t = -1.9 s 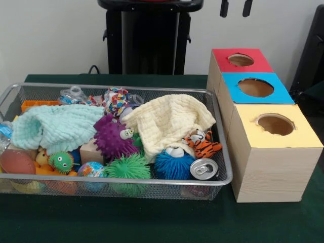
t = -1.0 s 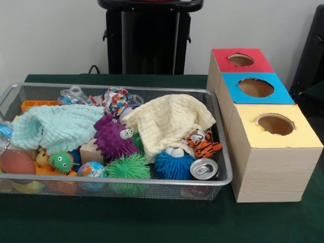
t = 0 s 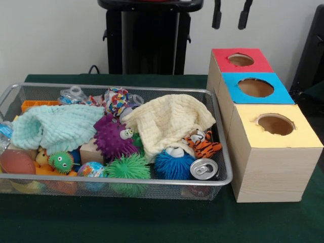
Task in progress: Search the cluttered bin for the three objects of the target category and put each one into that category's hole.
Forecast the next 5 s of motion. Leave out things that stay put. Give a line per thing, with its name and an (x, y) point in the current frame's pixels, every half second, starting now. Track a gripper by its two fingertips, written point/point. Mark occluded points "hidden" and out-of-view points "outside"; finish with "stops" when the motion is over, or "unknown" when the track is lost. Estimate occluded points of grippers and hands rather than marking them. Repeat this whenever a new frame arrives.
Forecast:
gripper: (236, 28)/(218, 28) (219, 48)/(201, 48) (195, 62)/(177, 62) (173, 80)/(155, 79) (174, 92)/(158, 91) (176, 100)/(161, 100) (179, 105)/(163, 105) (181, 86)/(166, 86) (188, 48)/(172, 47) (189, 52)/(174, 52) (193, 62)/(178, 62)

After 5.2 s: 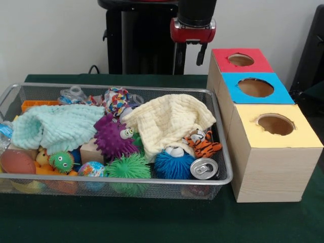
gripper: (195, 66)/(179, 66) (197, 76)/(182, 76) (197, 84)/(182, 85) (197, 94)/(181, 94) (200, 101)/(184, 102) (204, 106)/(187, 107) (206, 112)/(188, 112) (207, 117)/(189, 118) (210, 123)/(192, 124) (212, 124)/(194, 125) (208, 123)/(190, 124)

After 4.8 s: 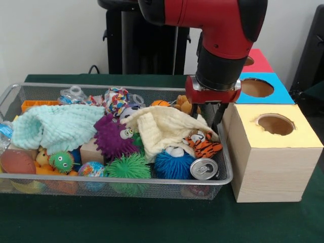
gripper: (211, 124)/(193, 125) (202, 119)/(184, 120) (182, 110)/(164, 110) (173, 105)/(156, 105) (179, 99)/(162, 99) (180, 100)/(163, 100) (179, 107)/(162, 107) (179, 106)/(162, 106) (180, 100)/(163, 100) (183, 105)/(166, 105) (190, 100)/(172, 100)

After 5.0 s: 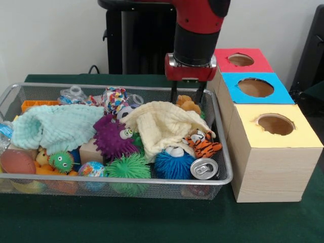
cream cloth: (168, 129) (165, 134) (163, 138) (162, 138) (162, 138) (162, 139) (163, 138) (164, 138) stops
plush tiger: (202, 144) (202, 147) (202, 151) (202, 152) (199, 152) (197, 151) (197, 148) (199, 142) (202, 136) stops
gripper: (190, 101)/(173, 101) (199, 135)/(181, 136) (199, 149)/(181, 151) (198, 152)/(179, 153) (196, 152)/(178, 153) (190, 150)/(178, 151) (185, 146)/(183, 146) (186, 138)/(185, 138) (188, 132)/(187, 132) stops

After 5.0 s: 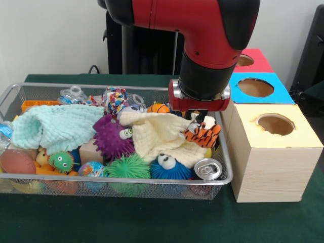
plush tiger: (202, 135) (202, 136) (202, 136) (202, 136) (207, 137) (211, 139) (211, 139) (211, 139) (209, 138) stops
gripper: (189, 131)/(187, 131) (188, 132)/(187, 132) (188, 132)/(187, 132) (188, 132)/(187, 132) (192, 134)/(190, 134) (198, 137)/(196, 137) stops

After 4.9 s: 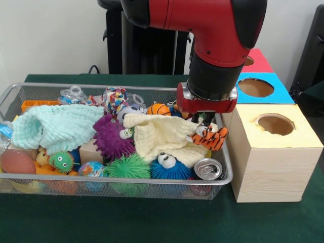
plush tiger: (209, 137) (208, 137) (208, 137) (209, 138) (217, 138) stops
gripper: (195, 135)/(194, 135) (195, 135)/(194, 135) (195, 134)/(194, 134) (197, 137)/(196, 137) (205, 137)/(204, 137) stops

